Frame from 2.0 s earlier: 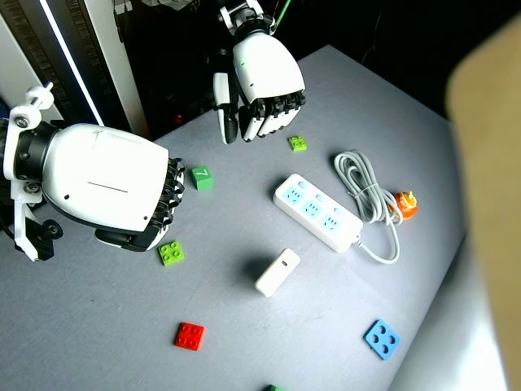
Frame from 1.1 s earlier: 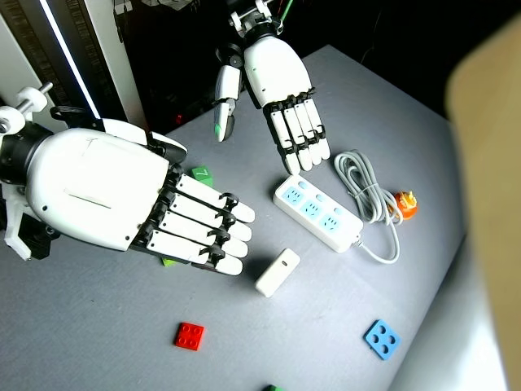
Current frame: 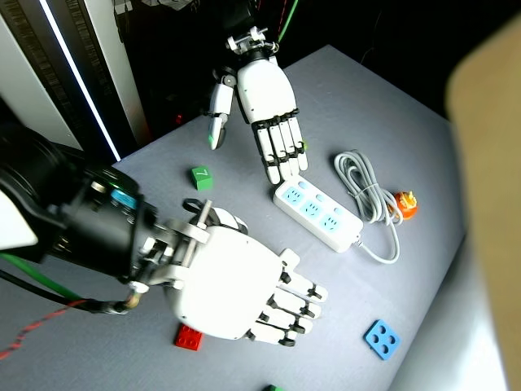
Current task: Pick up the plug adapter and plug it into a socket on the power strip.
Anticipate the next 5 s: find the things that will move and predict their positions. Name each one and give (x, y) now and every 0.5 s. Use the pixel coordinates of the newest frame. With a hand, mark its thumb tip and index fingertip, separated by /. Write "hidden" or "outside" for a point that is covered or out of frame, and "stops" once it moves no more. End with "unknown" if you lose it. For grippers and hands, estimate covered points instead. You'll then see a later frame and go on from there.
white plug adapter: (277, 273) (277, 273) hidden hidden hidden hidden hidden hidden hidden (309, 271) (335, 227)
left robot hand: (246, 231)/(326, 296) (264, 259)/(340, 309) (272, 262)/(344, 296) (270, 263)/(337, 293) (269, 264)/(329, 290) (270, 264)/(319, 288) (271, 264)/(303, 282) (281, 262)/(305, 280) (297, 260)/(323, 281) (314, 253)/(342, 277) (335, 211)/(361, 231)
right robot hand: (214, 149)/(275, 183) (215, 159)/(277, 191) (221, 165)/(282, 195) (223, 168)/(283, 196) (224, 169)/(284, 197) (223, 169)/(283, 197) (223, 169)/(282, 197) (223, 170)/(283, 198) (224, 172)/(283, 198) stops

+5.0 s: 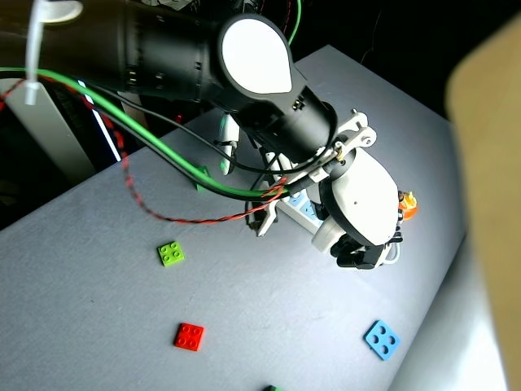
left robot hand: (335, 211)/(361, 231) (335, 207)/(359, 226) (335, 204)/(357, 222) (335, 205)/(357, 224) (334, 204)/(356, 223) (333, 204)/(355, 223) (333, 205)/(355, 223) (332, 205)/(355, 224) (331, 205)/(356, 224) (330, 204)/(361, 225) (330, 199)/(375, 219)

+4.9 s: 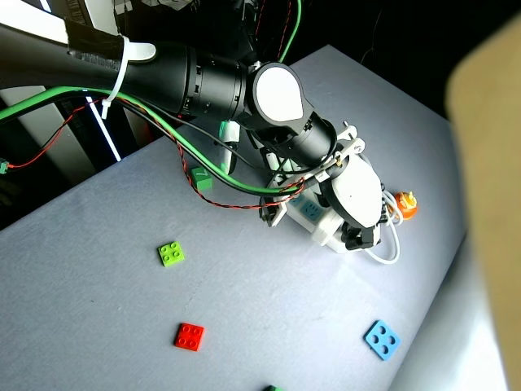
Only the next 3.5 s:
left robot hand: (329, 200)/(371, 221) (335, 192)/(389, 214) (309, 186)/(374, 208) (274, 183)/(344, 206) (256, 183)/(323, 211) (245, 186)/(314, 216) (237, 183)/(307, 216) (232, 181)/(291, 210)
right robot hand: (225, 175)/(285, 199) (226, 176)/(286, 202) (232, 176)/(293, 202) (239, 169)/(303, 200) (242, 155)/(312, 199) (246, 149)/(319, 197) (240, 150)/(313, 198) (238, 152)/(303, 184)

